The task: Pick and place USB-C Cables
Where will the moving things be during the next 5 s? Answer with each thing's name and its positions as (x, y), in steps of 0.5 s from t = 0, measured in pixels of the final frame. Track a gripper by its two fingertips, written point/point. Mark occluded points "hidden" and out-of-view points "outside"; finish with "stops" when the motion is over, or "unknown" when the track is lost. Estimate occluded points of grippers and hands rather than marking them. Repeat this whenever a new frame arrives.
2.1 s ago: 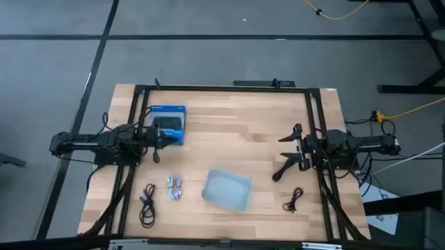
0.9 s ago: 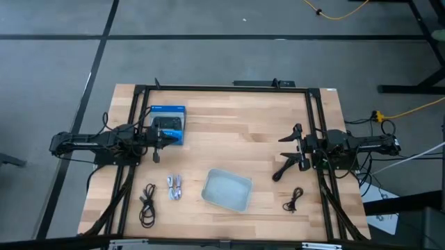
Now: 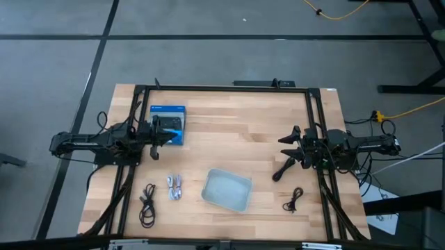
robot's left gripper: (177, 135)/(177, 135) (175, 130)/(175, 130) (178, 141)/(178, 141) (180, 164)/(180, 164) (173, 189)/(173, 189) (171, 196)/(171, 196) (166, 195)/(169, 198) (172, 187)/(177, 190) (166, 192)/(174, 195) (168, 188)/(175, 192) (165, 188)/(172, 191)

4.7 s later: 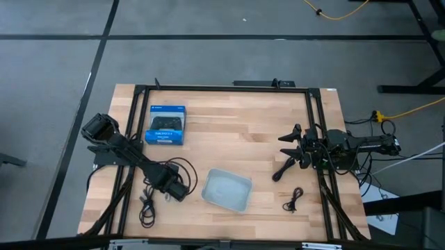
white coiled cable: (169, 188) (169, 188) (165, 191) (165, 193) (200, 182) (220, 183) (228, 188) stops
robot's left gripper: (165, 188)/(173, 191) (163, 187)/(170, 190) (164, 191)/(166, 192) (164, 194)/(165, 194) (210, 181)/(211, 181) (227, 185)/(227, 187) (228, 182)/(228, 186) (217, 189)/(217, 193) (211, 198)/(211, 202) (209, 201)/(210, 205) (213, 204)/(214, 208)

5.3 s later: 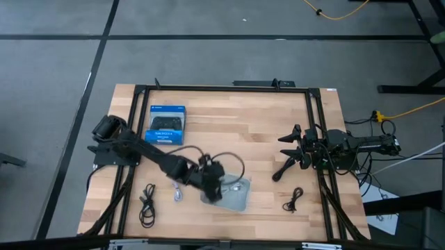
robot's left gripper: (224, 175)/(226, 179) (221, 161)/(222, 165) (215, 168)/(216, 172) (214, 171)/(215, 174) (195, 159)/(197, 163) (172, 183)/(177, 185) (174, 188)/(180, 189) (174, 187)/(180, 188) (174, 187)/(180, 189) stops

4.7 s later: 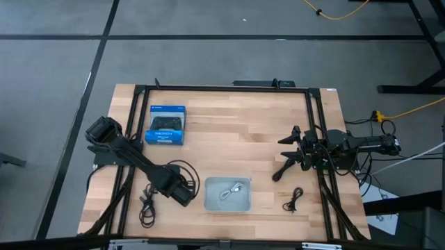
tightly bundled black cable: (284, 169) (284, 169) (284, 169) (284, 169) (284, 169) (284, 169) (284, 169) (284, 169) (283, 168) (281, 166) (268, 166)
robot's left gripper: (175, 190)/(181, 190) (179, 187)/(181, 188) (204, 167)/(205, 167) (226, 184)/(226, 187) (226, 183)/(227, 188) (225, 177)/(226, 182) (226, 168)/(228, 173) (227, 167)/(228, 172) (227, 167)/(228, 172) (227, 167)/(228, 172) (215, 162)/(217, 167)
robot's right gripper: (281, 153)/(278, 143) (281, 153)/(278, 143) (281, 153)/(278, 143) (281, 153)/(278, 143) (287, 151)/(283, 140) (294, 153)/(289, 143) (298, 183)/(297, 175) (286, 177)/(283, 166) (283, 176)/(283, 166) (280, 173)/(283, 166) (267, 171)/(268, 169)

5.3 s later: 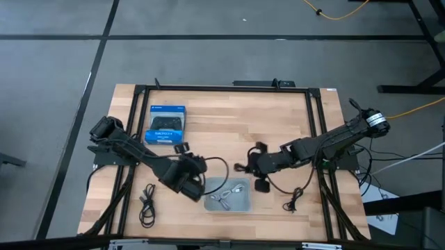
tightly bundled black cable: (250, 169) (236, 191) (226, 196) (222, 198) stops
small black coiled cable: (293, 200) (293, 200) (293, 200) (293, 200) (293, 200) (293, 200) (293, 200) hidden hidden hidden (250, 173)
robot's left gripper: (197, 157)/(198, 162) (171, 165)/(175, 170) (167, 173)/(170, 177) (166, 174)/(170, 178) (170, 179)/(174, 183) (173, 180)/(176, 184) (174, 179)/(177, 183) (175, 177)/(179, 182) (176, 176)/(180, 180) (177, 176)/(180, 180) (179, 173)/(182, 177)
robot's right gripper: (245, 172)/(245, 170) (231, 194)/(231, 192) (232, 195)/(229, 187) (265, 185)/(263, 178) (288, 186)/(289, 179) (303, 200)/(301, 192) (300, 206)/(297, 198) (296, 207)/(293, 199) (286, 200)/(285, 197) (278, 171)/(278, 171) (250, 163)/(250, 163)

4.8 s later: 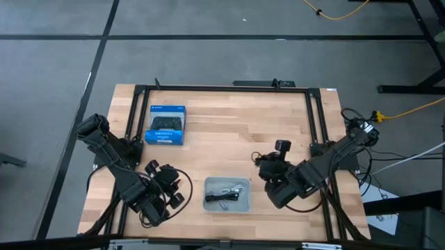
small black coiled cable: (263, 162) (232, 189) (226, 190) (226, 190) (225, 190) (225, 190) (225, 190) (225, 190) (225, 190) (225, 190) hidden
large black coiled cable: (147, 206) (147, 206) (147, 206) (147, 206) (147, 206) (147, 205) (147, 201) (146, 198) (159, 189) (201, 192) (220, 195)
robot's left gripper: (177, 175)/(181, 179) (179, 172)/(183, 176) (179, 172)/(183, 176) (179, 172)/(183, 176) (155, 195)/(160, 197) (150, 196)/(155, 198) (146, 190)/(153, 192) (146, 192)/(152, 193) (170, 183)/(170, 184) (212, 185)/(212, 185) (237, 186)/(237, 188)
robot's right gripper: (264, 158)/(264, 158) (231, 185)/(231, 185) (228, 188)/(228, 183) (244, 170)/(244, 164) (269, 156)/(272, 151) (268, 156)/(271, 152) (268, 156)/(271, 152) (268, 156)/(271, 152) (269, 158)/(271, 153) (270, 158)/(273, 153) (273, 159)/(275, 154)

